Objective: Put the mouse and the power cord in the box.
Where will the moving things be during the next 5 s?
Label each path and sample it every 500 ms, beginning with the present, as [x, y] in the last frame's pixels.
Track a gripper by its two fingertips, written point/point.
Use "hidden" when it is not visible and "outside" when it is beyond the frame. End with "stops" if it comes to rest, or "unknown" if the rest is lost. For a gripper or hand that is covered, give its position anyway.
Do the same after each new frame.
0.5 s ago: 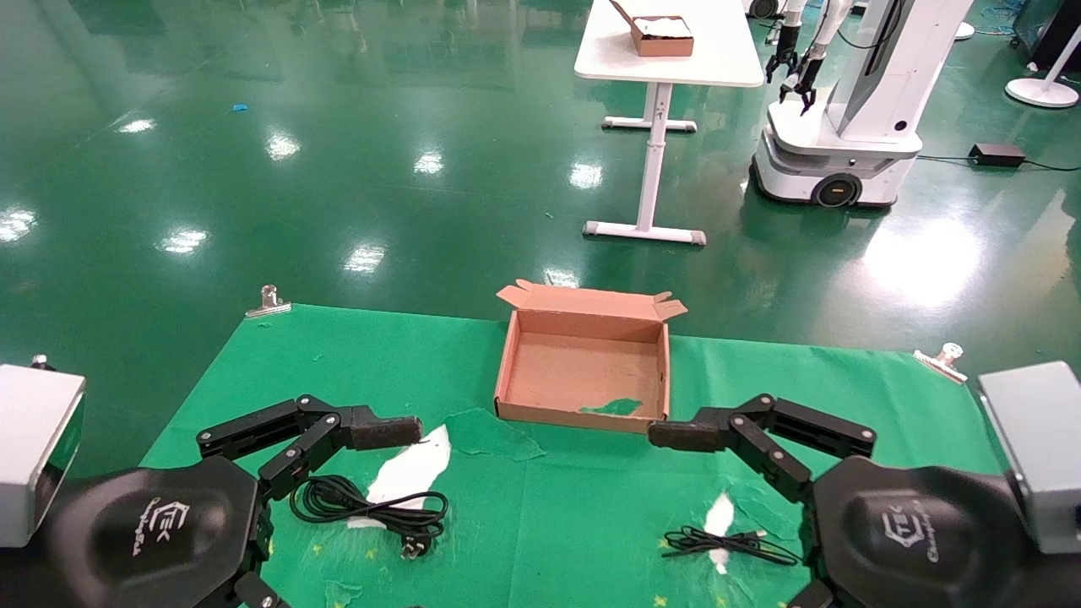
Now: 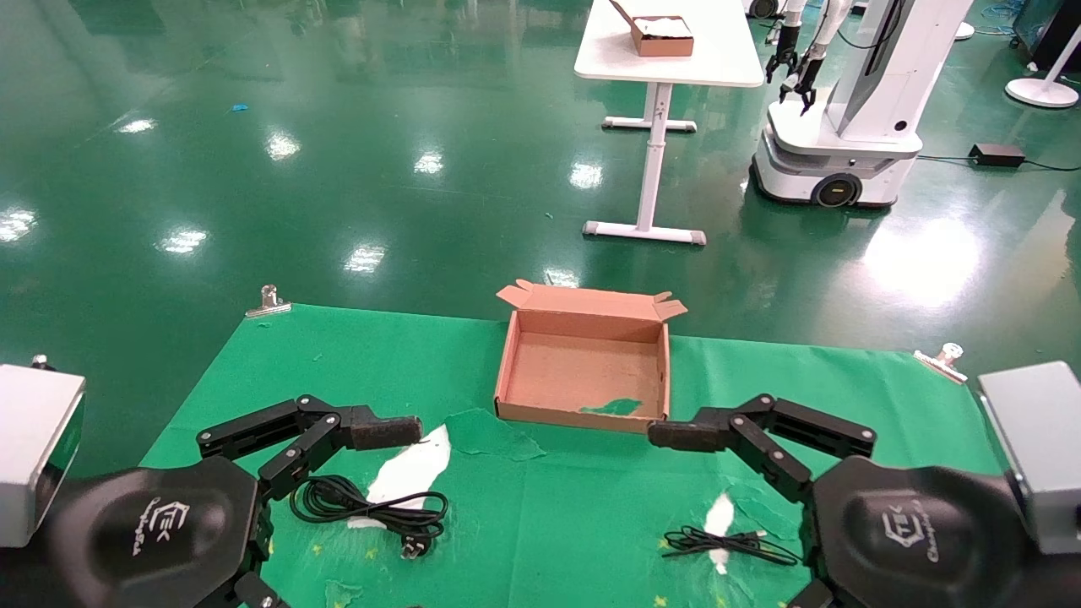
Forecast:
robot's left gripper: [408, 603]/[407, 453] [408, 604]/[407, 454] outside/[424, 541] outside/[393, 536] [391, 565]/[391, 495] [373, 529]/[377, 466] [366, 525]/[371, 463] [366, 525]/[371, 462] [366, 524]/[371, 462] [368, 520]/[372, 466] [372, 508]/[374, 479]
robot's right gripper: [659, 581]/[668, 436] [659, 583]/[668, 437] outside/[685, 515] outside/[705, 543] outside/[707, 529] outside/[723, 527] outside/[750, 535] [734, 555]/[732, 485] [725, 543]/[724, 476] [724, 541]/[723, 480] [720, 531]/[719, 491]

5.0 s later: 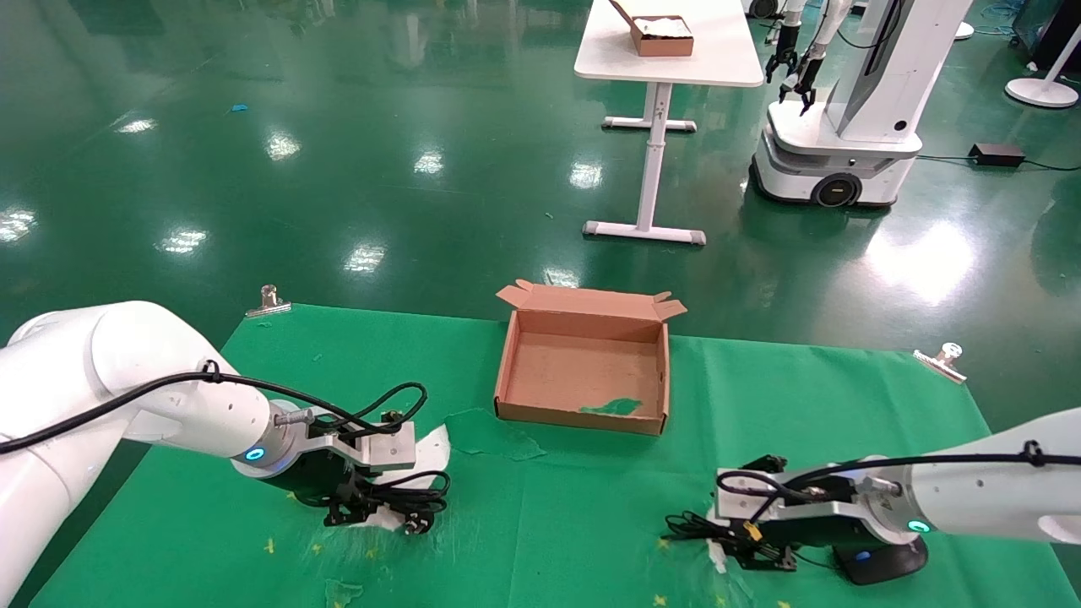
black coiled power cord: [375, 497] [415, 450] [455, 403] [556, 362] [591, 355] [586, 392] stops
black wired mouse: [877, 552] [876, 532] [875, 512] [863, 399] [875, 421] [789, 294] [681, 312] [584, 372] [591, 373] [589, 361] [593, 361]
robot's left gripper: [372, 508]/[374, 479] [374, 499]/[375, 488] [441, 427]/[442, 419] [563, 345]/[564, 336] [573, 347]/[575, 338] [500, 334]/[502, 315] [340, 333]/[342, 291] [328, 345]/[330, 286] stops
robot's right gripper: [720, 531]/[719, 491] [718, 517]/[718, 502] [751, 426]/[752, 421] [836, 307]/[838, 302] [839, 279]/[841, 275] [774, 208]/[776, 203] [652, 212]/[654, 208] [575, 289]/[576, 284] [589, 318]/[591, 313] [586, 320]/[592, 303] [587, 330]/[608, 291]

